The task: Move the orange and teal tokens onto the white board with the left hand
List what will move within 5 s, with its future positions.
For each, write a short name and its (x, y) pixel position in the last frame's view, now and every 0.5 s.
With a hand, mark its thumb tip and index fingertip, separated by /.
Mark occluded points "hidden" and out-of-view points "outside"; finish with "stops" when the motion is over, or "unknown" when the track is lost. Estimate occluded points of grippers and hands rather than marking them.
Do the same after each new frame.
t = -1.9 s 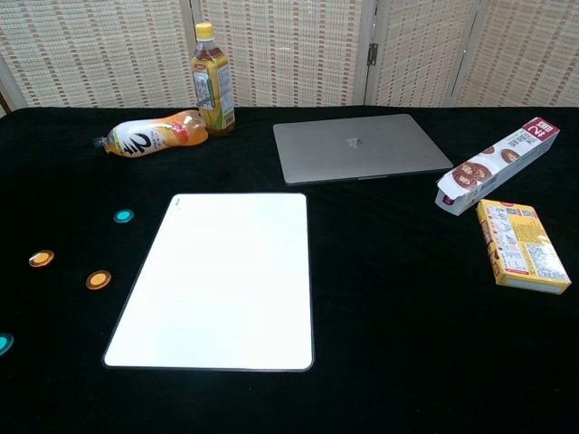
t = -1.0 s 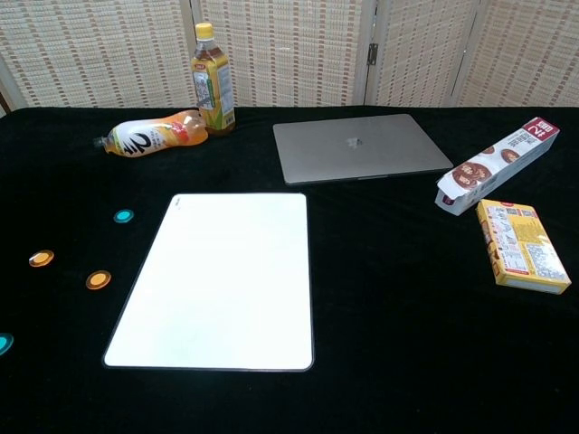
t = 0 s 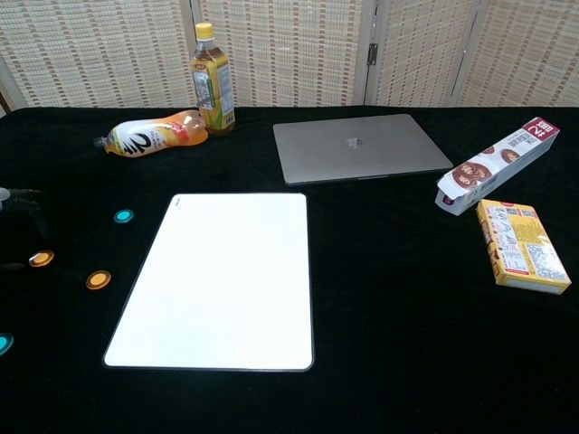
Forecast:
orange round token: (42, 259) (42, 259) (42, 257) (57, 249) (127, 234) (177, 234) (190, 247) stops
left robot hand: (24, 266)/(47, 241) (33, 270)/(53, 248) (39, 267)/(54, 250) (56, 259)/(71, 243) (125, 245)/(141, 230) (168, 239)/(189, 220) (139, 252)/(166, 229) (86, 280)/(113, 254) (89, 296)/(114, 270) (92, 293)/(111, 272) (103, 285)/(119, 266)

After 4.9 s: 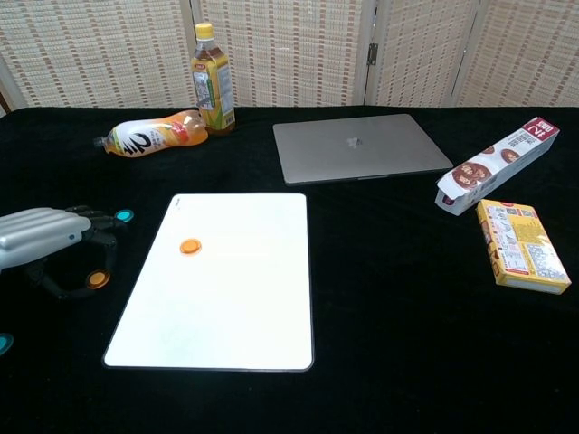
orange round token: (98, 279) (147, 248) (210, 238) (226, 244) (227, 250) stops
teal round token: (124, 216) (124, 216) hidden hidden (124, 216) (124, 216) (124, 216) (124, 217) (123, 218) (142, 237) (163, 262)
left robot hand: (93, 291)/(109, 272) (142, 260)/(159, 243) (206, 250)/(222, 234) (221, 255)/(237, 240) (199, 230)/(223, 206) (137, 218)/(155, 199) (119, 224)/(133, 209) (121, 225)/(132, 212) (119, 225)/(130, 213) (138, 248)/(152, 232) (157, 274)/(175, 257)

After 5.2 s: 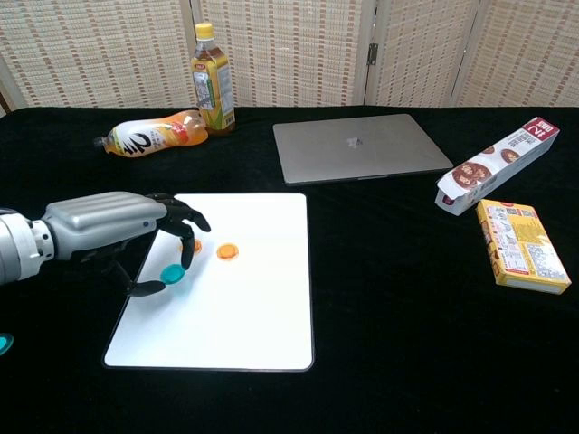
teal round token: (173, 274) (184, 290) stops
teal round token: (2, 344) (2, 344) (2, 344) (2, 344) (2, 344) (2, 344) (2, 345) (43, 299) (162, 267) (218, 280) (223, 288)
left robot hand: (165, 286)/(185, 269) (156, 296)/(192, 262) (87, 305)/(122, 272) (0, 338)/(44, 303) (0, 356)/(20, 326) (0, 358)/(15, 333) (0, 359)/(13, 336) (36, 316)/(58, 289) (157, 282)/(176, 260) (213, 295)/(232, 276) (217, 302)/(235, 283)

